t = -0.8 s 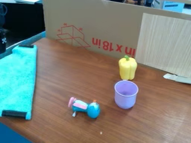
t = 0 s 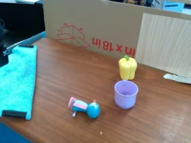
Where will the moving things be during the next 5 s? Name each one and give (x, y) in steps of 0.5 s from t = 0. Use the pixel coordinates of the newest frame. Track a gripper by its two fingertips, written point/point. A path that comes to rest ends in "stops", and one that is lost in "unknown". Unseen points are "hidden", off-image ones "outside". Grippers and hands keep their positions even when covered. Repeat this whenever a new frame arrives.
turquoise towel: (9, 83) (9, 83) (9, 83) (9, 83) (18, 84) (31, 85) (50, 86) (56, 84) (53, 79) (48, 75) (33, 79)
blue and pink toy bird: (85, 108) (85, 108) (85, 108) (85, 108) (85, 108) (87, 108) (94, 107) (99, 106) (101, 104) (103, 102) (103, 102)
black robot gripper: (0, 59)/(2, 66) (0, 68)/(7, 74) (0, 71)/(11, 79) (0, 72)/(13, 80) (10, 73)/(24, 80) (24, 73)/(39, 80) (43, 74)/(58, 80) (48, 72)/(63, 77) (44, 67)/(59, 73) (38, 64)/(53, 70) (23, 68)/(37, 75)

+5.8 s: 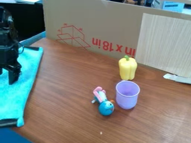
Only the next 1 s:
turquoise towel: (8, 86) (19, 82) (26, 80)
black robot gripper: (0, 75)/(12, 84) (10, 71)/(24, 77) (16, 69)/(32, 73)

